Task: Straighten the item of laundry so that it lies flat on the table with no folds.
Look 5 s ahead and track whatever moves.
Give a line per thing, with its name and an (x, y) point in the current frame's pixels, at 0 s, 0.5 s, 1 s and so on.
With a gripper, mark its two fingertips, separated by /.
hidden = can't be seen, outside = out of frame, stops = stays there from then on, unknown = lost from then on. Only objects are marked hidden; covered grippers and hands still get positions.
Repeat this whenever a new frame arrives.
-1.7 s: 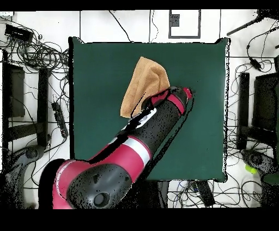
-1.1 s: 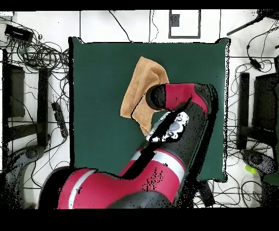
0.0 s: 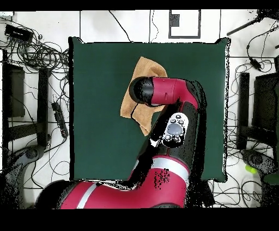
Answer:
tan towel: (147, 93) (147, 93) (147, 93) (147, 93) (147, 93) (147, 93) (149, 93) (151, 94) stops
gripper: (168, 89)/(168, 89) (165, 91)/(165, 91) (165, 93)/(165, 93) (165, 99)/(165, 99) (167, 98)/(167, 98) (167, 98)/(167, 98) (168, 98)/(168, 98) (177, 97)/(177, 97) (184, 98)/(184, 98) (190, 100)/(190, 100) (196, 100)/(196, 100)

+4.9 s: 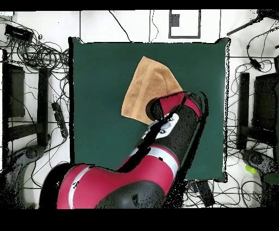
gripper: (194, 100)/(194, 100) (197, 99)/(197, 99) (186, 97)/(186, 97) (171, 98)/(171, 98) (162, 99)/(162, 99) (166, 96)/(166, 96) (176, 95)/(176, 95) (183, 95)/(183, 95) (187, 98)/(187, 98) (186, 97)/(186, 97) (183, 96)/(183, 96)

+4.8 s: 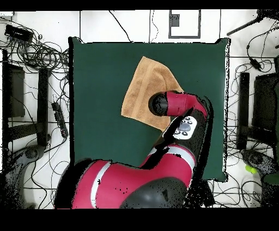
gripper: (183, 96)/(183, 96) (183, 95)/(183, 95) (182, 96)/(182, 96) (186, 93)/(186, 93) (186, 93)/(186, 93) (186, 93)/(186, 93) (186, 92)/(186, 92) (189, 89)/(189, 89) (192, 87)/(192, 87) (194, 89)/(194, 89) (188, 90)/(188, 90)

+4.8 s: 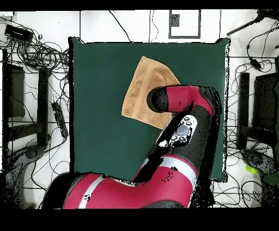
gripper: (191, 90)/(191, 90) (182, 91)/(182, 91) (175, 93)/(175, 93) (170, 94)/(170, 94) (169, 95)/(169, 95) (169, 94)/(169, 94) (173, 92)/(173, 92) (176, 92)/(176, 92) (177, 90)/(177, 90) (178, 89)/(178, 89) (180, 88)/(180, 88)

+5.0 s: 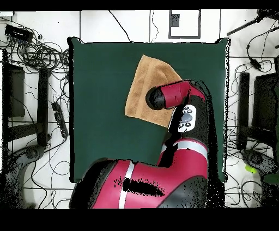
gripper: (180, 88)/(180, 88) (194, 87)/(194, 87) (211, 90)/(211, 90) (212, 86)/(212, 86) (200, 85)/(200, 85) (196, 88)/(196, 88) (193, 89)/(193, 89) (190, 89)/(190, 89) (184, 94)/(184, 94) (185, 93)/(185, 93) (186, 92)/(186, 92)

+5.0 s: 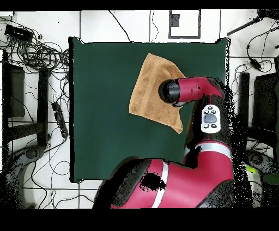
tan towel: (162, 91) (164, 91) (169, 91) stops
gripper: (186, 92)/(186, 92) (189, 92)/(189, 92) (198, 94)/(198, 94) (210, 98)/(210, 98) (218, 99)/(218, 99) (218, 93)/(218, 93) (210, 86)/(210, 86) (199, 85)/(199, 85) (184, 83)/(184, 83) (173, 80)/(173, 80) (172, 77)/(172, 77)

